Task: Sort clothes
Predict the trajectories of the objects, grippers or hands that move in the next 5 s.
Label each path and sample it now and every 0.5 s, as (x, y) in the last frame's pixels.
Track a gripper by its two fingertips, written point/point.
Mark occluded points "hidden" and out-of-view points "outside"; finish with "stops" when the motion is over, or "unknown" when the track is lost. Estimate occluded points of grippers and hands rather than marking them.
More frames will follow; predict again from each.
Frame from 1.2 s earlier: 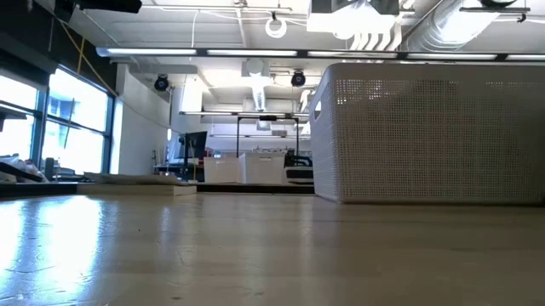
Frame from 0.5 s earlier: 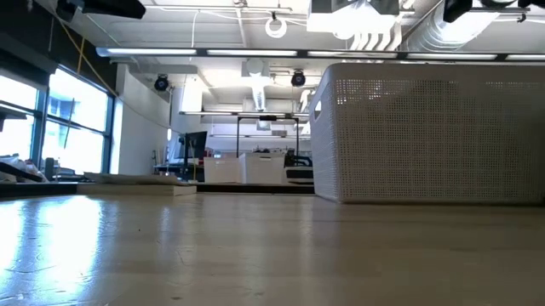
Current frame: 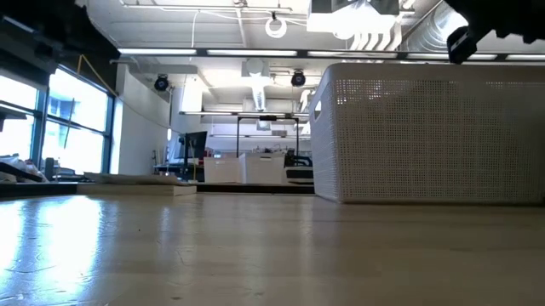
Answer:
white perforated laundry basket: (439, 133) (439, 133) (439, 133) (439, 133) (440, 132) (444, 130) (444, 130) (432, 132) (415, 136) stops
robot's left gripper: (124, 52)/(125, 51) (137, 48)/(137, 48) (153, 52)/(153, 52) (140, 60)/(140, 60) (145, 70)/(145, 70) (145, 69)/(145, 69) (145, 71)/(145, 71) (145, 74)/(145, 74) stops
robot's right gripper: outside outside outside outside (439, 24)/(439, 24) outside outside (434, 82)/(434, 82) (452, 26)/(452, 26) (466, 19)/(466, 19) (442, 60)/(442, 60)

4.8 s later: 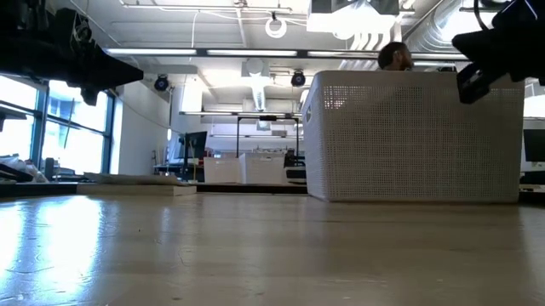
robot's left gripper: (145, 75)/(145, 75) (140, 91)/(140, 91) (140, 92)/(140, 92) (147, 74)/(146, 74) stops
robot's right gripper: (452, 45)/(452, 45) (438, 75)/(438, 75) (438, 77)/(438, 77) (439, 73)/(439, 73) (441, 64)/(441, 64) stops

